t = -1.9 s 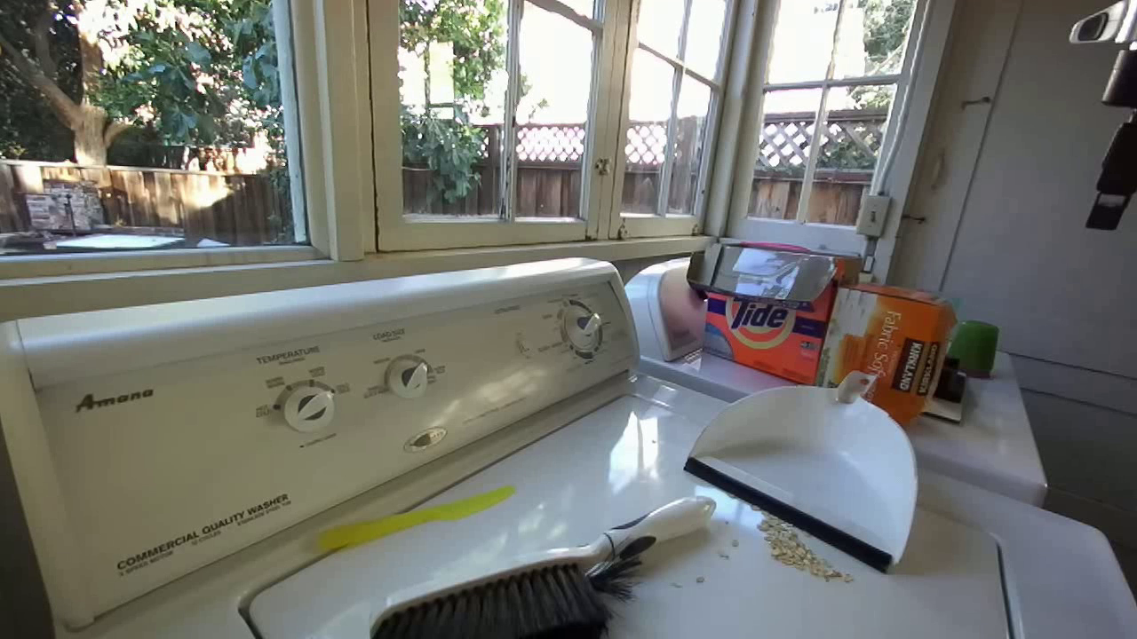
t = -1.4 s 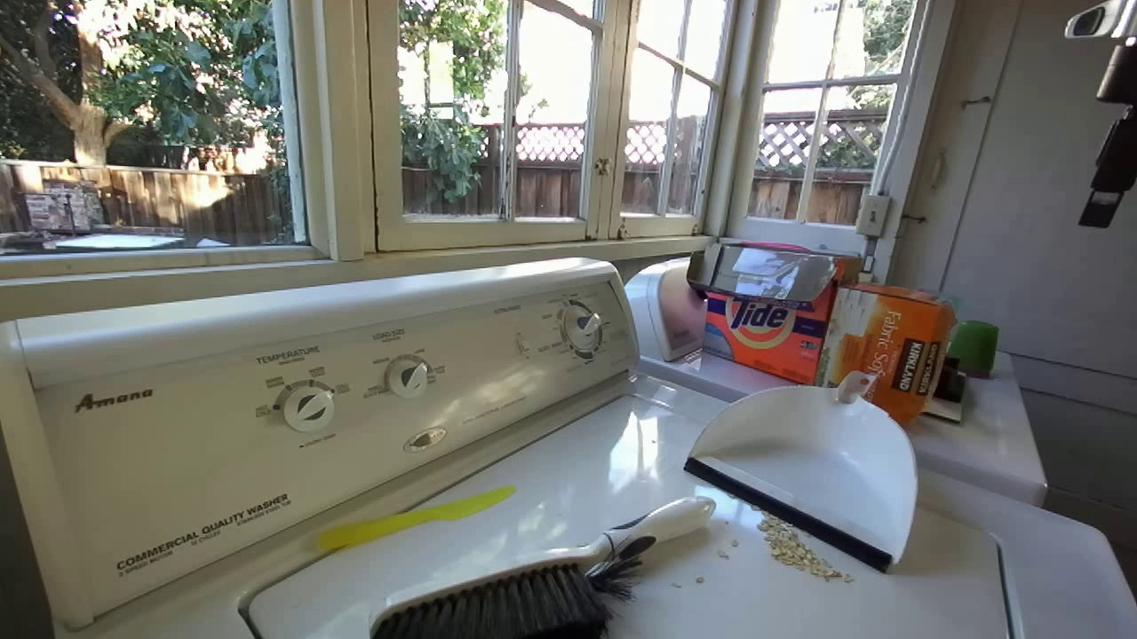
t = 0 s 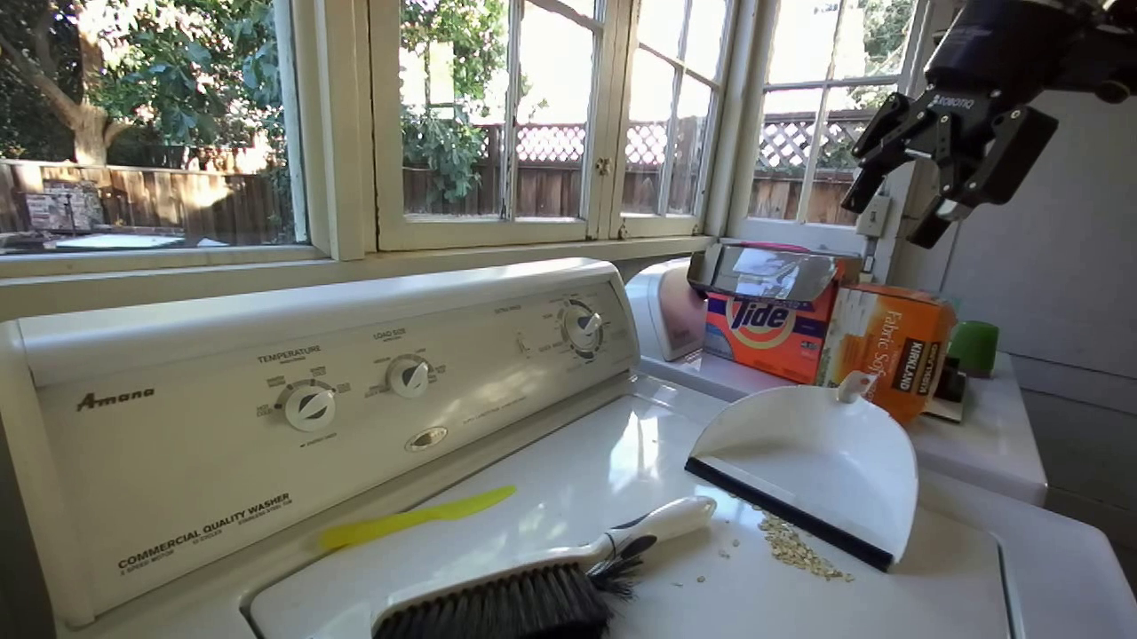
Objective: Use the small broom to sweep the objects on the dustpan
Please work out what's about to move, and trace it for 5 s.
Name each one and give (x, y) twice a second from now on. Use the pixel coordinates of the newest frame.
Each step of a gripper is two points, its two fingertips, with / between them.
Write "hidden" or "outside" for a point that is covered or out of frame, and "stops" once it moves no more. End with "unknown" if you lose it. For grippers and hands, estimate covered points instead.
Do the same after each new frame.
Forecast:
gripper: (851, 212)/(914, 244) (848, 205)/(909, 237) (799, 219)/(887, 270) (739, 283)/(846, 339) (721, 368)/(847, 416) (727, 389)/(856, 429) (705, 396)/(820, 442) (689, 460)/(799, 514) (659, 492)/(753, 552) (653, 495)/(736, 556) (663, 507)/(725, 555)

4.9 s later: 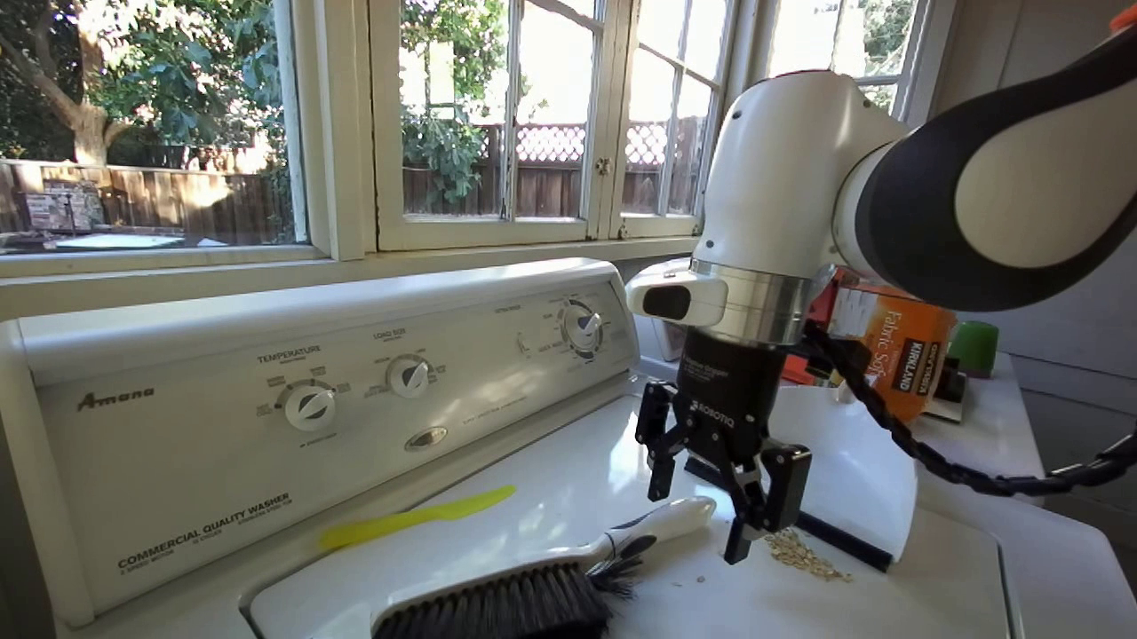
white hand brush with black bristles: (529, 587) (520, 581) (504, 564) (482, 533) (484, 520) (493, 513) (495, 519) (483, 496) (506, 512) (528, 528) (563, 538)
gripper: (658, 498)/(733, 555) (677, 523)/(706, 546) (648, 478)/(668, 498) (619, 423)/(635, 444) (609, 398)/(626, 420) (614, 375)/(630, 398) (613, 378)/(630, 402) (599, 339)/(615, 362) (591, 319)/(605, 344) (598, 352)/(612, 377) (616, 349)/(627, 372)

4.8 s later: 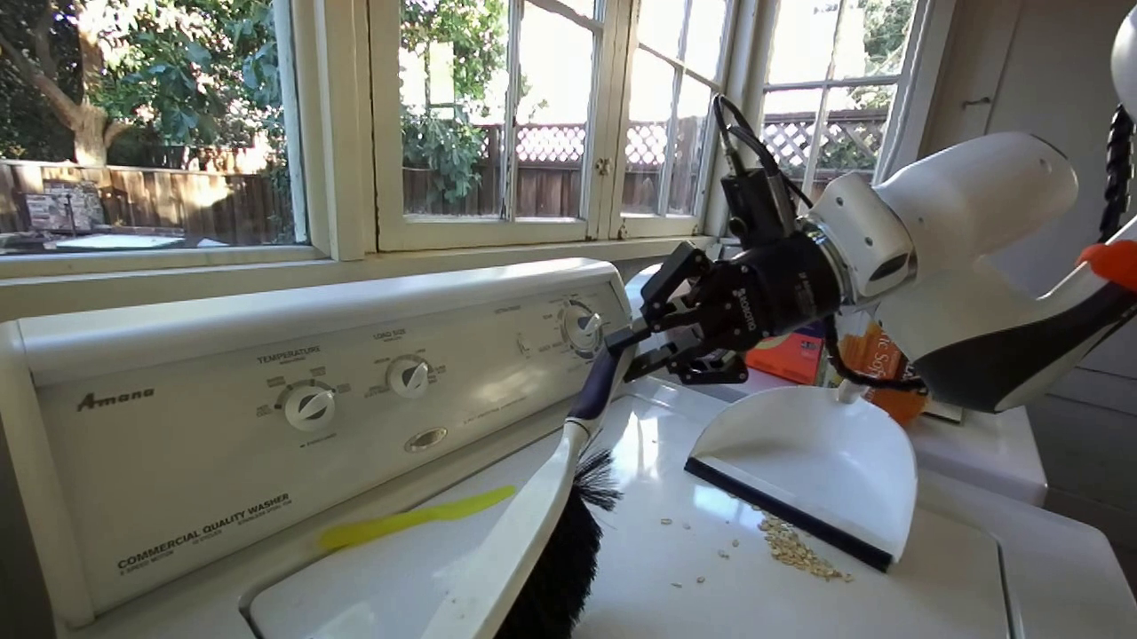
white hand brush with black bristles: (542, 538) (594, 538) (635, 532) (673, 524) (711, 516) (753, 489) (796, 459) (823, 426) (789, 382) (759, 348) (730, 367)
oat flakes: (791, 548) (791, 548) (791, 548) (791, 548) (791, 548) (797, 543) (804, 536) (809, 529) (805, 522) stops
gripper: (608, 353)/(621, 377) (635, 348)/(645, 370) (665, 348)/(672, 368) (684, 333)/(690, 351) (716, 313)/(722, 328) (750, 293)/(758, 306) (787, 278)/(797, 288) (771, 270)/(782, 278) (745, 241)/(757, 250) (746, 195)/(757, 207) (718, 177)/(729, 194)

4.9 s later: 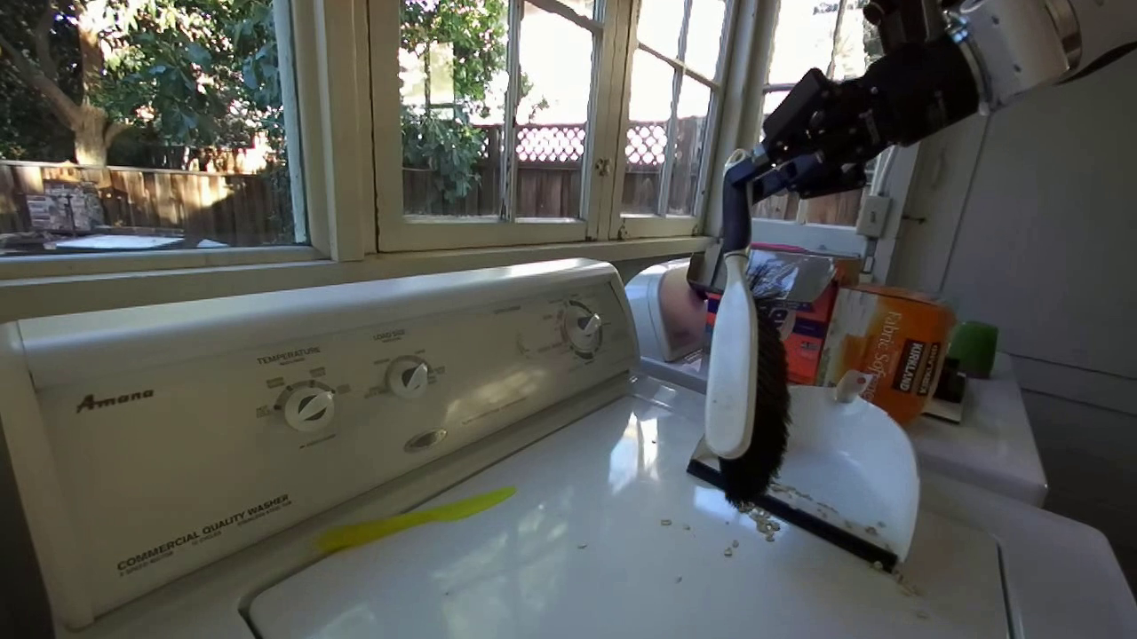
white hand brush with black bristles: (746, 357) (687, 395) (670, 431) (717, 439) (767, 417) (797, 381) (786, 336) (767, 343) (750, 412) (764, 444) (782, 471)
gripper: (731, 182)/(742, 197) (681, 185)/(694, 204) (667, 255)/(681, 270) (706, 269)/(720, 282) (755, 266)/(768, 276) (788, 240)/(801, 249) (795, 178)/(808, 190) (781, 169)/(794, 185) (748, 219)/(761, 236) (739, 281)/(754, 295) (748, 288)/(762, 300)

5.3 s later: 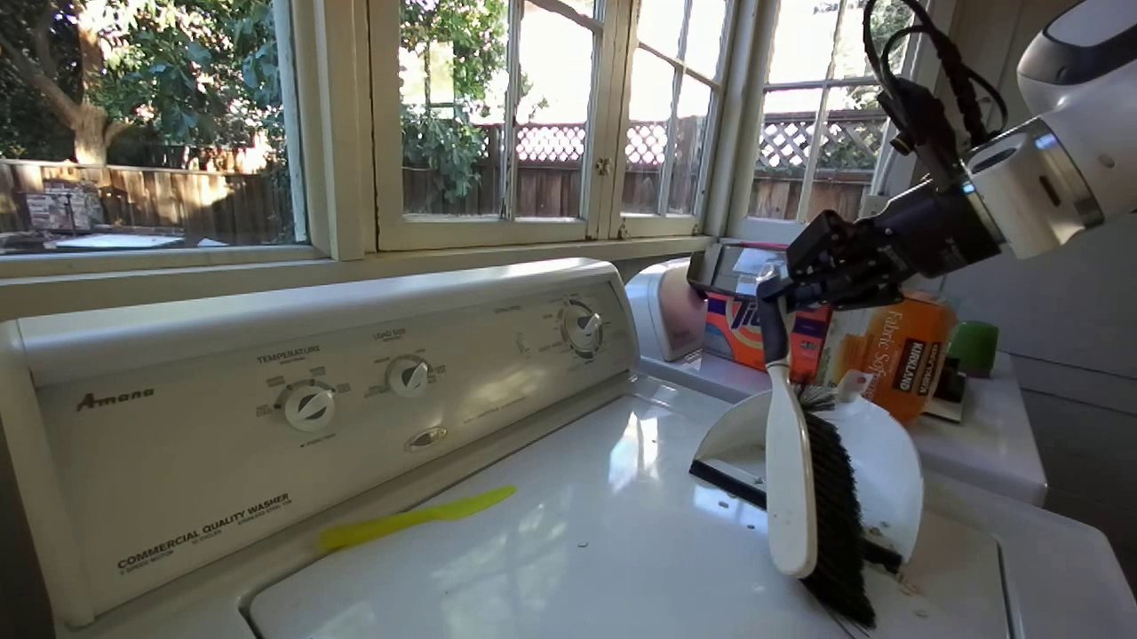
white hand brush with black bristles: (812, 467) (848, 461) (853, 428) (846, 376) (837, 351) (832, 368) (832, 435) (833, 506) (833, 577) (829, 569) (826, 562)
gripper: (760, 295)/(775, 307) (789, 296)/(804, 305) (806, 263)/(822, 272) (824, 229)/(840, 238) (828, 189)/(843, 202) (825, 159)/(838, 180) (818, 189)/(828, 217) (796, 253)/(805, 281) (771, 301)/(783, 326) (755, 343)/(769, 362) (752, 348)/(766, 364)

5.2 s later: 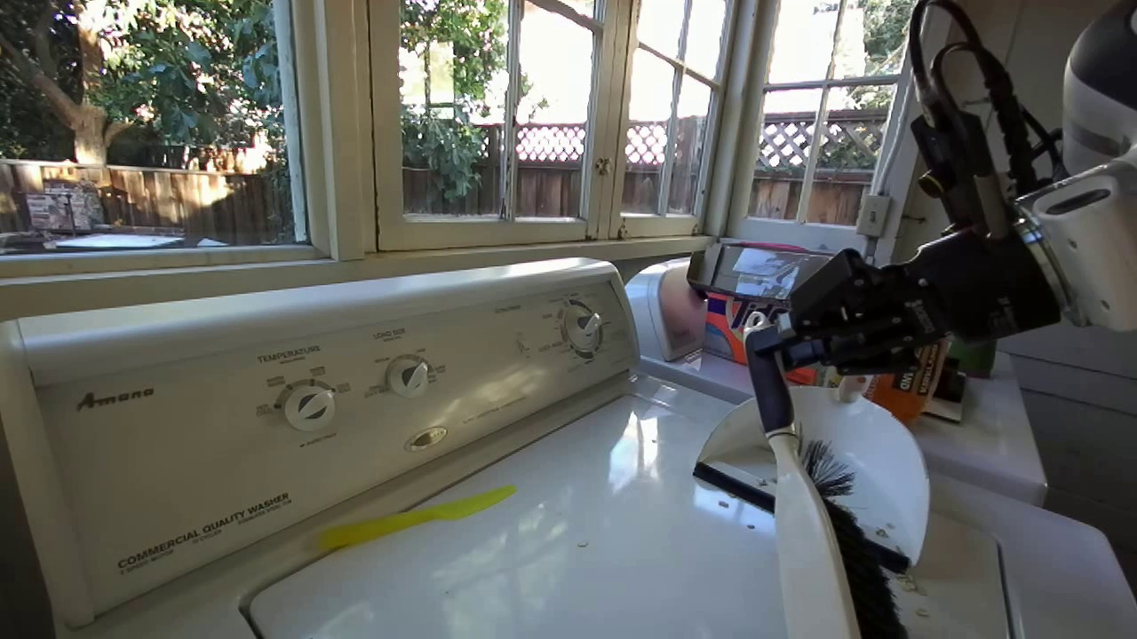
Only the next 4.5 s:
white hand brush with black bristles: (824, 559) (830, 538) (835, 517) (839, 490) (845, 461) (845, 423) (839, 381) (852, 373) (874, 413) (871, 435)
gripper: (754, 349)/(769, 364) (759, 349)/(774, 363) (759, 338)/(775, 351) (769, 319)/(785, 331) (788, 296)/(804, 307) (809, 265)/(825, 275) (824, 223)/(840, 235) (826, 193)/(841, 207) (821, 242)/(836, 257) (799, 219)/(812, 238)

